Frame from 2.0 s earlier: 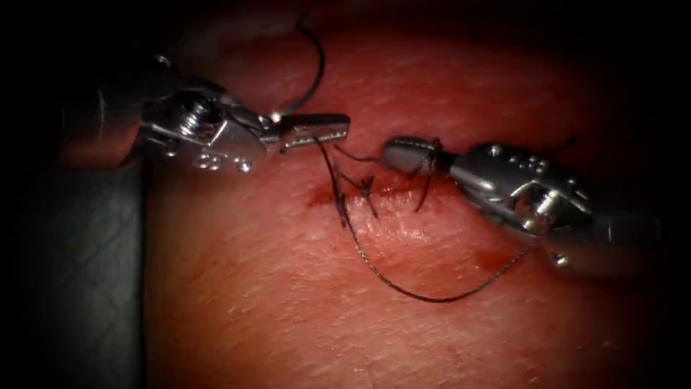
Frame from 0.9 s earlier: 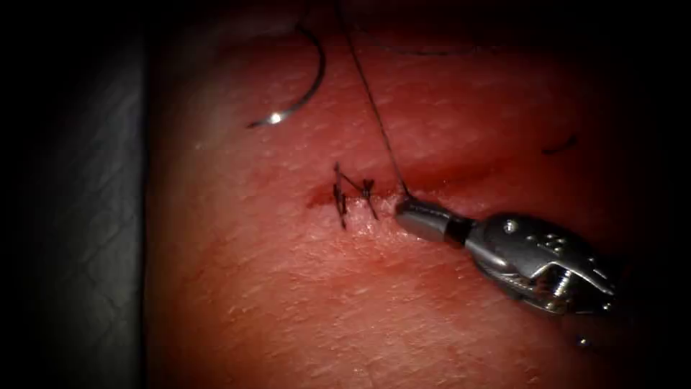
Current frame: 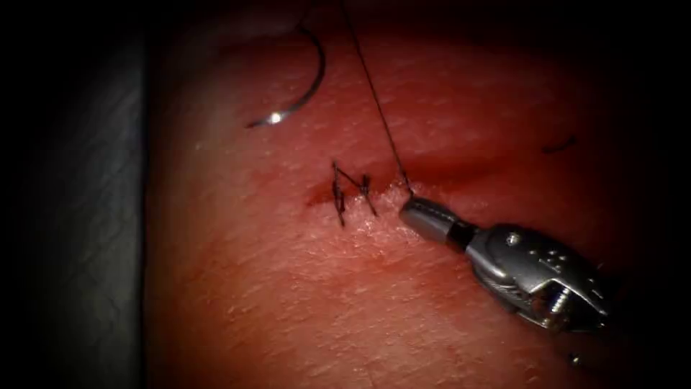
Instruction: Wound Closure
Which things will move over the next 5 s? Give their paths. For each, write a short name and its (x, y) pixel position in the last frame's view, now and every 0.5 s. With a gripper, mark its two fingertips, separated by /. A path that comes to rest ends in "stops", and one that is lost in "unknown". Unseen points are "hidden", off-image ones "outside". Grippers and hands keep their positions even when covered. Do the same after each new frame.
black suture thread: (376, 106) (376, 108) (362, 146) (407, 137) (416, 178) (437, 211) (435, 206) (432, 201) (437, 194) (444, 186) (449, 184)
left gripper: outside outside outside (352, 3)/(352, 14) (357, 89)/(356, 103) (370, 163)/(370, 178) (367, 172)/(368, 187) (364, 182)/(365, 195) (365, 173)/(366, 186) (367, 159)/(367, 172) (370, 151)/(370, 163)
right gripper: (408, 201)/(402, 213) (404, 213)/(397, 223) (438, 202)/(402, 259) (472, 158)/(440, 218) (415, 134)/(391, 198) (328, 132)/(324, 169) (329, 108)/(328, 134) (330, 85)/(332, 100) (344, 103)/(348, 114) (360, 131)/(367, 141) (370, 152)/(391, 171)

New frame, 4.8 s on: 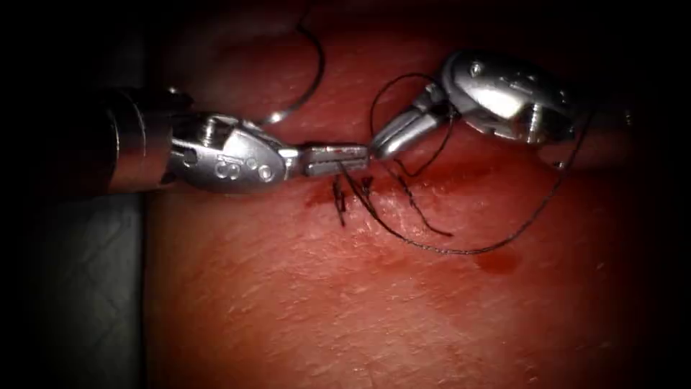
black suture thread: (448, 182) (451, 188) (453, 192) (459, 198) (459, 205) (459, 208) (460, 216) (443, 236) (403, 247) (418, 259) (444, 262)
left gripper: (368, 151)/(368, 163) (374, 151)/(374, 164) (381, 143)/(381, 156) (390, 145)/(389, 159) (387, 155)/(387, 168) (384, 167)/(384, 179) (383, 192)/(383, 205) (403, 286)/(403, 297) (433, 381)/(433, 388) outside outside
right gripper: (370, 148)/(378, 157) (369, 157)/(410, 193) (368, 183)/(429, 231) (390, 199)/(451, 242) (401, 220)/(463, 255) (411, 226)/(445, 245) (417, 222)/(428, 229) (407, 191)/(417, 197) (398, 177)/(408, 184) (393, 172)/(403, 178) (387, 169)/(397, 176)

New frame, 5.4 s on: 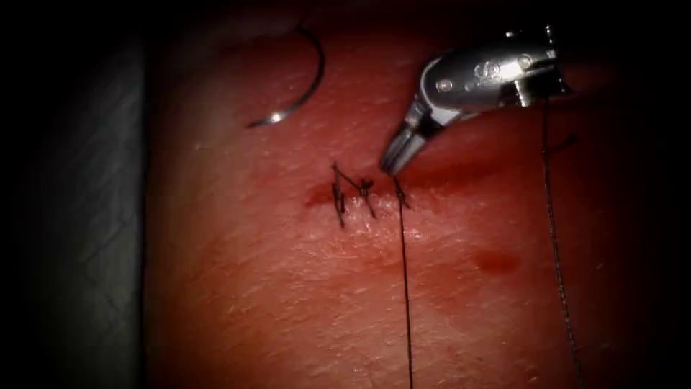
black suture thread: (464, 265) (464, 265) (460, 260) (418, 268) (431, 283) (437, 234) (429, 174) (418, 153) (422, 161) (431, 170) (446, 171)
left gripper: outside outside outside outside (472, 212)/(472, 238) (487, 143)/(486, 169) (498, 69)/(497, 89) (482, 51)/(480, 67) (449, 54)/(447, 69) (415, 64)/(413, 78) (386, 86)/(384, 99)
right gripper: (382, 166)/(392, 174) (387, 164)/(395, 171) (428, 70)/(458, 120) (471, 112)/(494, 169) (431, 187)/(435, 218) (344, 200)/(344, 220) (293, 216)/(293, 235) (263, 227)/(264, 247) (273, 201)/(275, 253) (302, 175)/(306, 252) (337, 160)/(345, 233)

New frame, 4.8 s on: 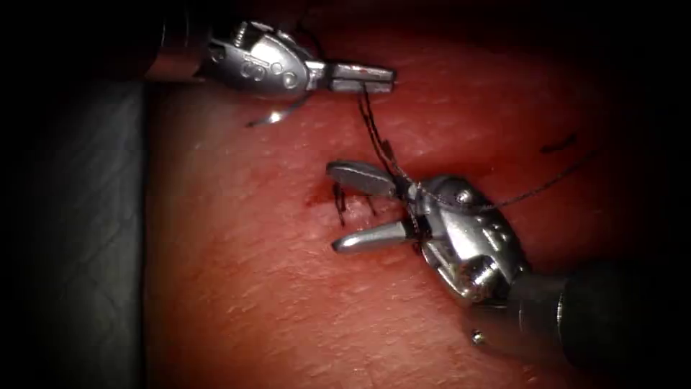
black suture thread: (437, 173) (459, 168) (437, 216) (456, 255) (464, 282) (459, 272) (434, 199) (409, 126) (392, 97) (378, 97) (370, 101)
left gripper: (394, 75)/(392, 88) (374, 103)/(371, 116) (362, 149)/(360, 163) (394, 238)/(393, 250) (418, 296)/(416, 311) (426, 280)/(423, 295) (394, 164)/(392, 174) (361, 47)/(360, 54) outside outside outside
right gripper: (327, 169)/(334, 246) (352, 147)/(362, 214) (369, 134)/(373, 199) (388, 109)/(376, 164) (387, 123)/(369, 162) (387, 130)/(367, 162) (391, 141)/(376, 164) (394, 152)/(386, 167) (398, 163)/(393, 173) (403, 173)/(397, 183) (399, 181)/(393, 191)

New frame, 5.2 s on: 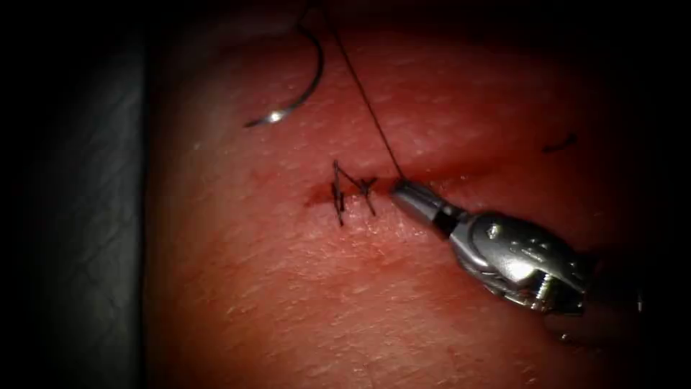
black suture thread: (367, 103) (367, 124) (380, 117) (392, 113) (397, 111) (402, 110) (405, 108) (399, 177) (394, 245) (389, 313) (389, 313)
left gripper: outside outside outside outside outside outside outside outside outside (102, 220)/(76, 378) (90, 162)/(90, 373)
right gripper: (396, 184)/(391, 193) (460, 178)/(423, 240) (433, 140)/(405, 198) (415, 122)/(385, 176) (367, 112)/(335, 162) (363, 109)/(334, 159) (363, 109)/(337, 160) (454, 161)/(425, 221) (546, 213)/(514, 282) (637, 265)/(602, 343) outside

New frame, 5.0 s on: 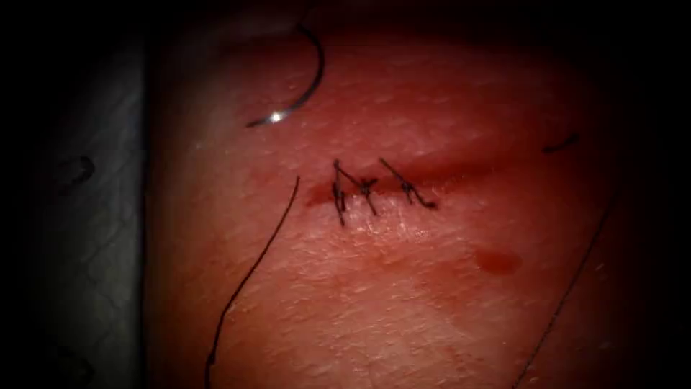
left gripper: (90, 162)/(90, 373) (388, 164)/(408, 267) (432, 183)/(445, 238) (436, 182)/(442, 205) (420, 172)/(422, 184) (389, 151)/(391, 164) (392, 157)/(395, 169) (395, 160)/(398, 172) (396, 156)/(399, 169) (393, 153)/(396, 167) (382, 152)/(384, 165)
right gripper: outside (532, 130)/(499, 213) (516, 128)/(483, 194) (518, 129)/(486, 195) (471, 130)/(439, 195) (389, 128)/(358, 191) (368, 135)/(341, 196) (355, 130)/(331, 188) (348, 144)/(334, 182) (366, 146)/(352, 178) (375, 113)/(347, 180)

